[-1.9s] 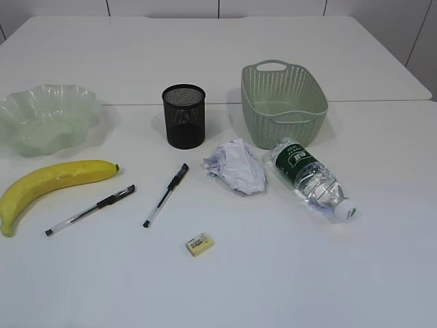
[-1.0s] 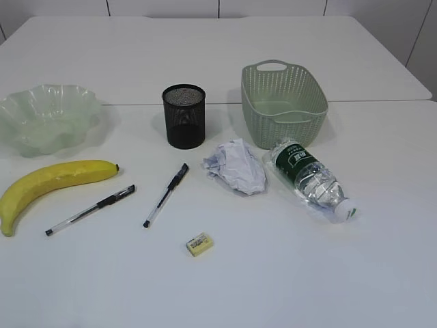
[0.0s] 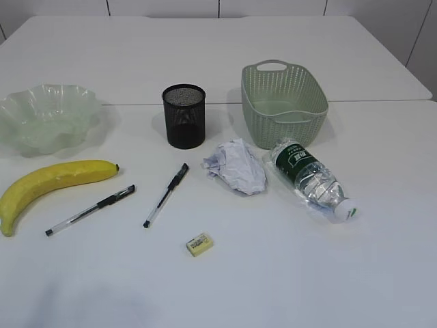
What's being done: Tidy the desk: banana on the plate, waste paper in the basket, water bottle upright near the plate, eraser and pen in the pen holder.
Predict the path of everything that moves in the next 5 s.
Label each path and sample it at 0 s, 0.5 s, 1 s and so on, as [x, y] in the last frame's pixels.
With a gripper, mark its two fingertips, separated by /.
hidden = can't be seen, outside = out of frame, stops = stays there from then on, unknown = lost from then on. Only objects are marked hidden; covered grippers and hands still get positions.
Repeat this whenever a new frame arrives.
robot's left gripper: outside outside outside [21, 117]/[41, 134] [62, 145]/[77, 160] [71, 150]/[83, 166] [76, 168]/[85, 185] [79, 159]/[86, 177] [86, 159]/[91, 177] [90, 174]/[95, 191] [90, 179]/[94, 191]

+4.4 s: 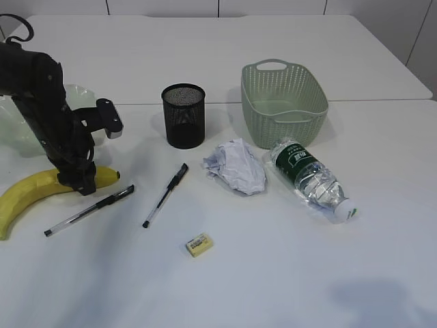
yellow banana: [49, 189] [47, 182] [44, 176] [42, 164] [43, 131] [43, 98] [43, 71] [36, 81] [33, 93] [37, 97] [39, 95]
robot's left gripper: [89, 173]/[95, 190] [90, 179]/[94, 191] [89, 178]/[92, 188] [81, 150]/[85, 160] [64, 52]/[74, 61] [47, 16]/[59, 22] [48, 31]/[61, 35] [45, 49]/[57, 49] [35, 61]/[47, 61] [40, 68]/[52, 67] [40, 68]/[54, 66]

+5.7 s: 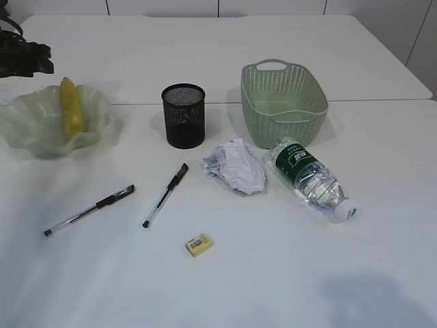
robot's left gripper: [40, 67]/[57, 65] [40, 56]/[56, 52] [30, 14]/[47, 9] [47, 18]/[64, 12] [66, 95]/[84, 99] [10, 139]/[32, 143] outside outside outside outside outside
robot's right gripper: outside outside outside outside outside outside outside outside [271, 79]/[306, 68] [222, 124]/[251, 114] [216, 148]/[245, 137]

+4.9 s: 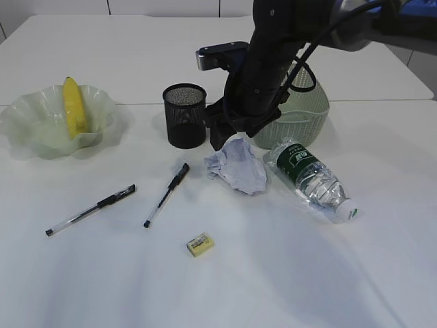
crumpled white paper: [237, 167] [237, 167] [237, 167] [238, 176] [242, 179] [236, 166] [251, 130] [279, 83] [279, 81] [277, 80] [272, 88]
robot's right gripper: [216, 146]/[244, 135] [221, 156]/[249, 144] [220, 156]/[247, 143] [218, 175]/[245, 162] [226, 174]/[240, 168] [221, 167]/[222, 166] [229, 133]/[232, 132] [279, 70]/[280, 69] [286, 44]/[287, 44] [274, 64]/[277, 63] [266, 67]/[287, 65]

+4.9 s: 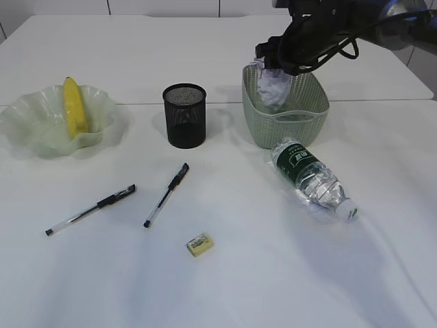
crumpled white paper: [272, 83] [269, 101] stops
robot's right gripper: [266, 64]/[286, 62] [269, 64]/[292, 62] [289, 43]/[315, 42] [301, 32]/[329, 32] [339, 108]/[372, 105] [350, 171]/[377, 160] [330, 184]/[354, 172] [321, 191]/[341, 178] [331, 208]/[351, 194] [328, 213]/[348, 200] [329, 219]/[346, 208]

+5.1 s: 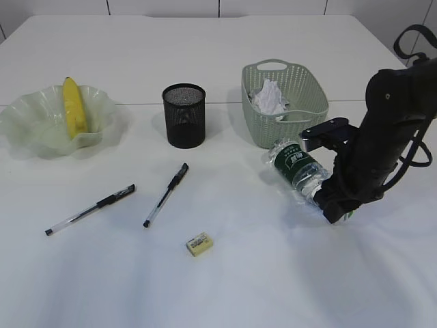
water bottle with green label: [310, 179] [313, 185] [322, 185] [323, 169] [311, 149] [256, 128] [201, 107] [195, 100] [189, 92] [186, 90] [180, 92]
robot's left gripper: outside outside outside outside outside outside outside/[22, 68] [29, 76]/[46, 79] [48, 39]/[51, 75] [80, 6]/[78, 49] [130, 19]/[122, 65]
robot's right gripper: [331, 218]/[345, 210] [338, 227]/[350, 220] [350, 224]/[361, 217] [354, 219]/[366, 212] [345, 200]/[357, 192] [280, 216]/[291, 205] [238, 162]/[252, 154] [219, 142]/[234, 136] [222, 149]/[237, 143] [222, 149]/[237, 143] [215, 152]/[231, 146]

